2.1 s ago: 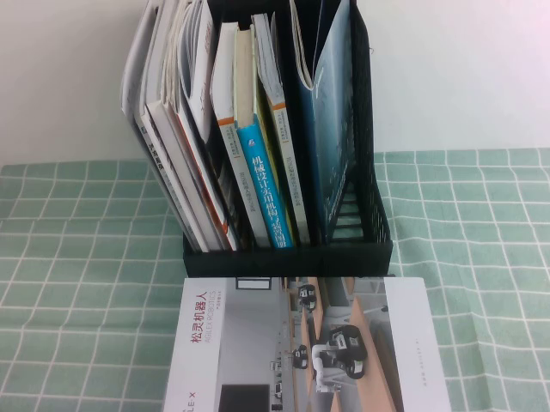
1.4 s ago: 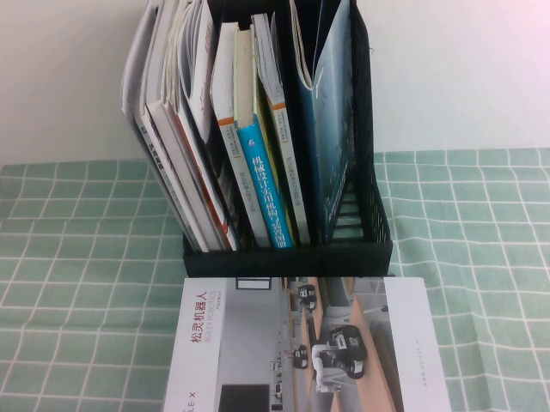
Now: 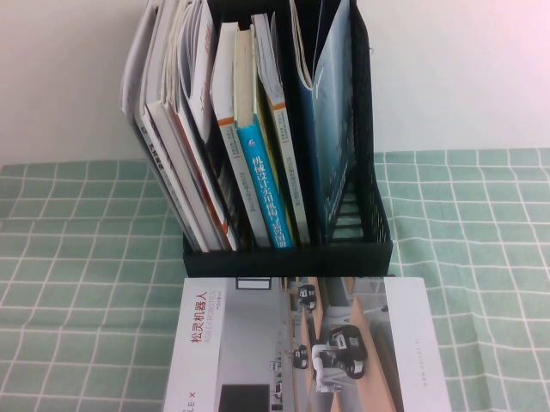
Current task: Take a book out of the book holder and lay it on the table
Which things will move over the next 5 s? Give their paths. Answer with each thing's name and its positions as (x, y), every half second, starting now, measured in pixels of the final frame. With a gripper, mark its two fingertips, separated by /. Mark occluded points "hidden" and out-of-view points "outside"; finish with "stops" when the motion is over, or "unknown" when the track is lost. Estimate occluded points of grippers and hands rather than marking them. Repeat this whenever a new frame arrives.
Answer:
robot's left gripper: outside outside outside outside outside outside outside outside outside (105, 139)/(106, 139) (304, 126)/(304, 126)

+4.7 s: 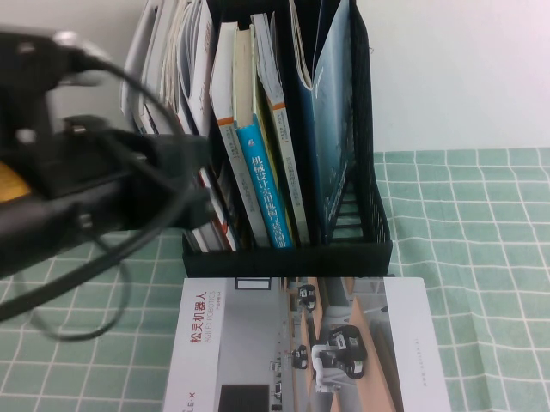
robot's left gripper: (210, 137)/(210, 137) (337, 113)/(337, 113) (365, 95)/(365, 95) (356, 89)/(356, 89) (341, 97)/(341, 97) (335, 111)/(335, 111) (330, 109)/(330, 109) (329, 113)/(329, 113) (332, 99)/(332, 99) (335, 84)/(336, 84) (334, 85)/(334, 85)
robot's right gripper: outside outside outside outside (434, 347)/(434, 347) (471, 272)/(471, 272) (509, 340)/(509, 340) (416, 177)/(416, 177) (344, 180)/(369, 156) (292, 155)/(319, 132) (311, 164)/(333, 148)

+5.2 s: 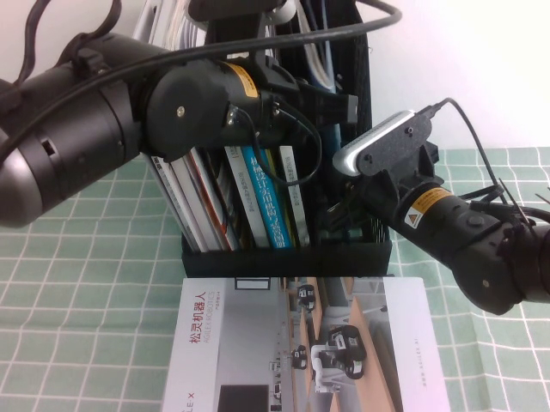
dark blue booklet: (328, 116) (331, 122) (372, 70) (412, 17) (191, 133) (251, 76) (522, 12) (442, 103) (361, 195) (294, 274) (284, 308)
robot's left gripper: (330, 98)/(331, 98) (315, 92)/(316, 92) outside outside outside outside outside outside stops
robot's right gripper: (324, 164)/(345, 151) (336, 157)/(338, 156) (377, 54)/(379, 53) outside (339, 154)/(341, 149) (383, 89)/(385, 85) outside (497, 269)/(497, 265) (332, 254)/(332, 251) (280, 218)/(280, 215) (296, 252)/(295, 249)

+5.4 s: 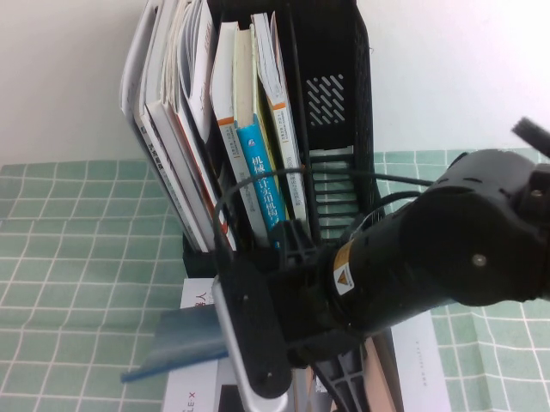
dark blue booklet: (275, 335) (297, 340) (292, 346) (288, 352) stops
robot's left gripper: outside outside outside outside outside (53, 381)/(53, 381) (53, 380)/(53, 380) (53, 380)/(53, 380) (1, 388)/(1, 388) outside outside
robot's right gripper: (265, 346)/(262, 336) (277, 403)/(267, 357) (269, 398)/(264, 346) (306, 408)/(298, 368) (466, 196)/(467, 196) outside outside stops

